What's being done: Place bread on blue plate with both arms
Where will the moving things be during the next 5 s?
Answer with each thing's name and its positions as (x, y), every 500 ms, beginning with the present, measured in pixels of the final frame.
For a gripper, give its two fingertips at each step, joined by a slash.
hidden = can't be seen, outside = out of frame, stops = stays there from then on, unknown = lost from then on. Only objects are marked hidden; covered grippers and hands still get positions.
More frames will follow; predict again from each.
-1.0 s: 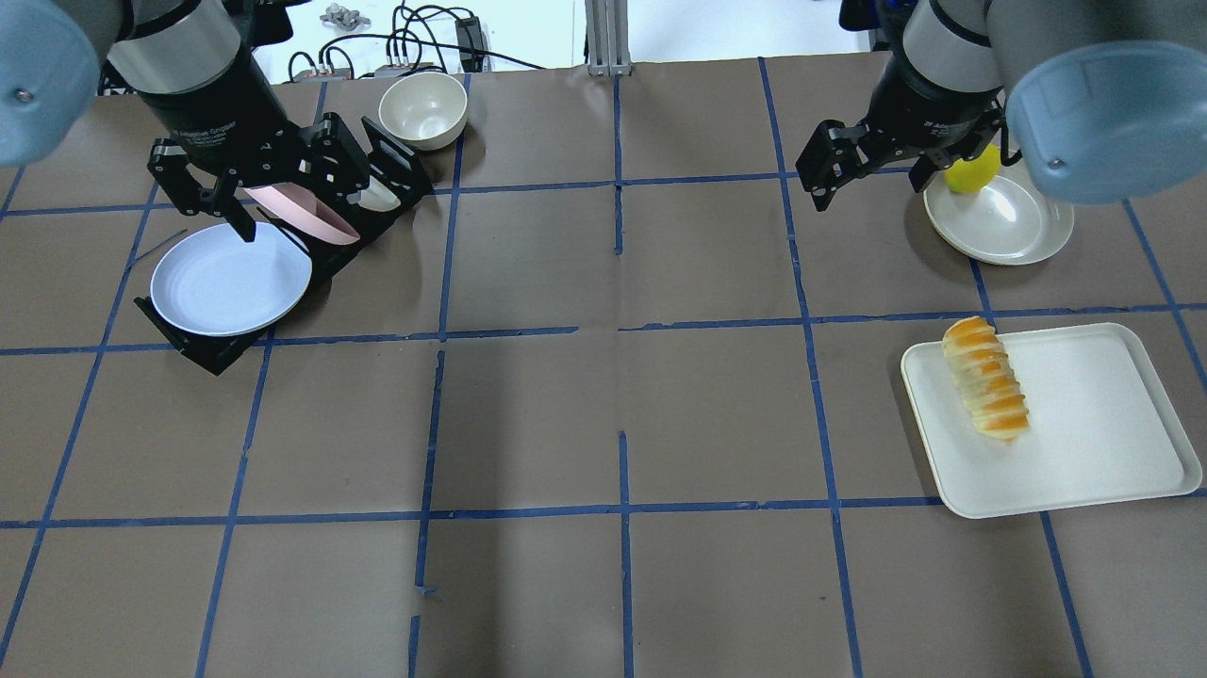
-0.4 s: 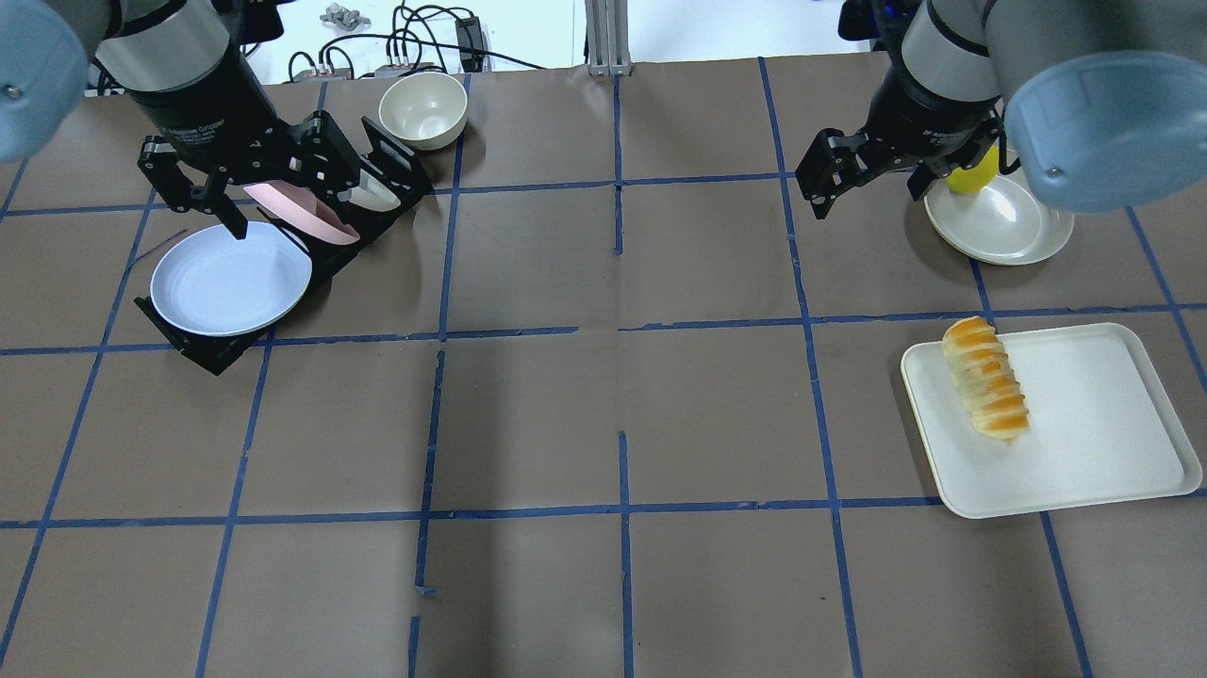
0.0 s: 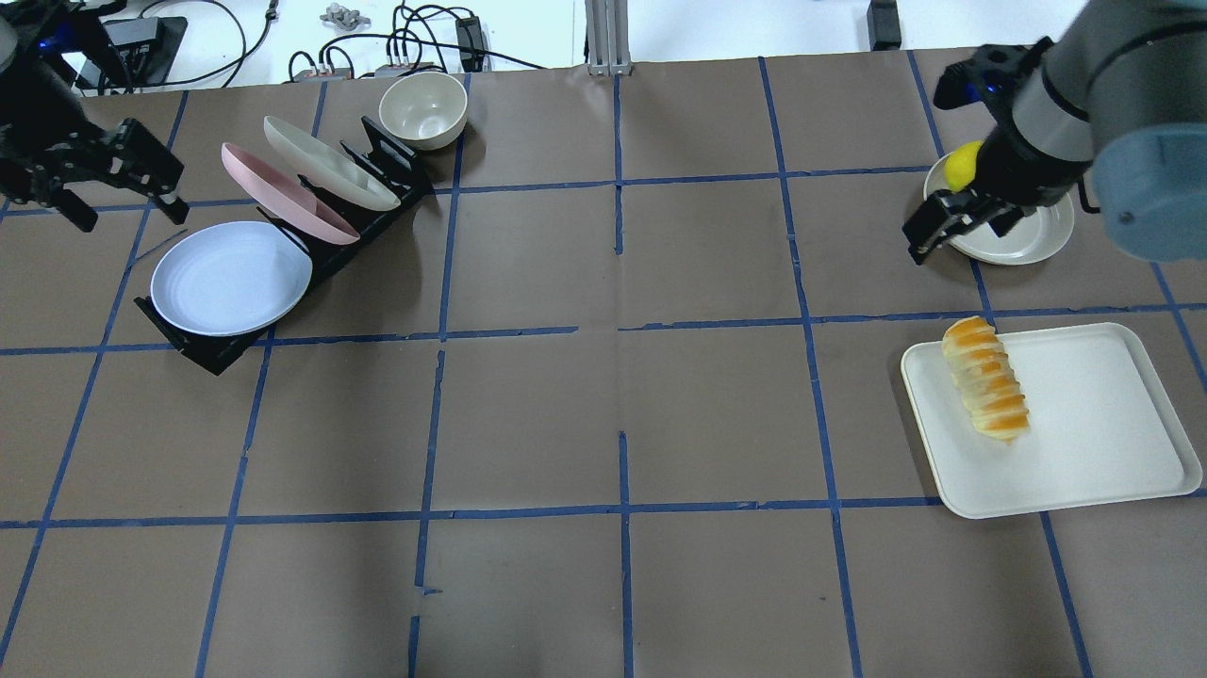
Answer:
blue plate: (230, 279) (230, 279) (230, 279) (230, 279) (230, 279) (229, 282) (205, 284) (211, 300) (241, 326) (374, 316) (515, 303)
long golden bread roll: (986, 377) (986, 377) (987, 380) (991, 378) (1001, 358) (1002, 283) (983, 256) (965, 257) (952, 261) stops
robot's left gripper: (99, 226)/(183, 219) (58, 252)/(124, 250) (102, 258)/(157, 256) (146, 268)/(192, 262) (165, 277)/(201, 271) (178, 276)/(181, 275) (151, 269)/(155, 269) (122, 279)/(125, 279) (168, 307)/(172, 307) (312, 301)/(317, 300) (449, 283)/(453, 283)
robot's right gripper: (915, 254)/(991, 230) (971, 318)/(1038, 295) (961, 359)/(1025, 340) (972, 378)/(1004, 370) (1004, 328)/(1020, 326) (999, 250)/(1019, 245) (971, 237)/(994, 232) (945, 236)/(972, 229) (936, 242)/(963, 235) stops

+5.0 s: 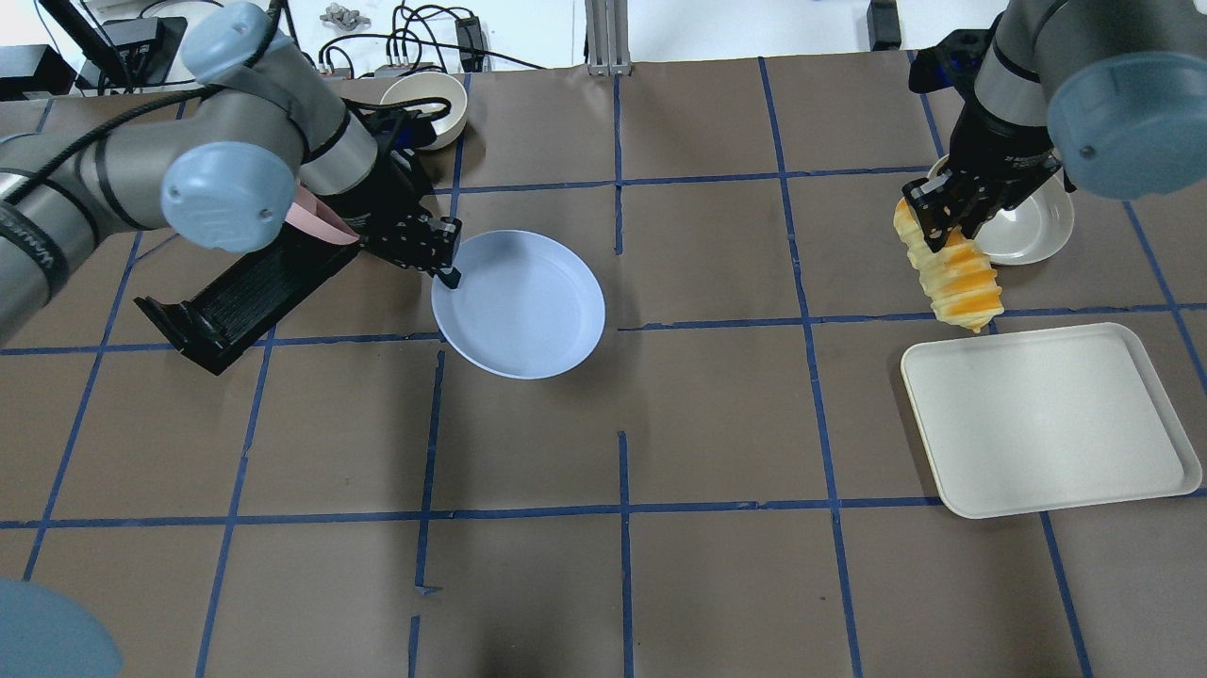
blue plate: (519, 303) (594, 312) (615, 318) stops
long golden bread roll: (949, 264) (949, 266) (949, 266) (947, 267) (923, 273) (859, 287) (748, 306) (655, 309) (602, 322) (586, 330) (586, 331)
robot's left gripper: (451, 283)/(456, 283) (534, 290)/(538, 290) (553, 295)/(559, 295) (481, 261)/(536, 266) (352, 252)/(429, 257) (273, 251)/(361, 249) (253, 238)/(342, 230) stops
robot's right gripper: (935, 245)/(962, 237) (934, 245)/(963, 237) (934, 244)/(964, 236) (933, 246)/(963, 238) (928, 248)/(958, 240) (853, 259)/(884, 250) (725, 280)/(756, 269) (657, 300)/(693, 285) (599, 306)/(653, 283) (633, 281)/(703, 247) (750, 236)/(829, 211)

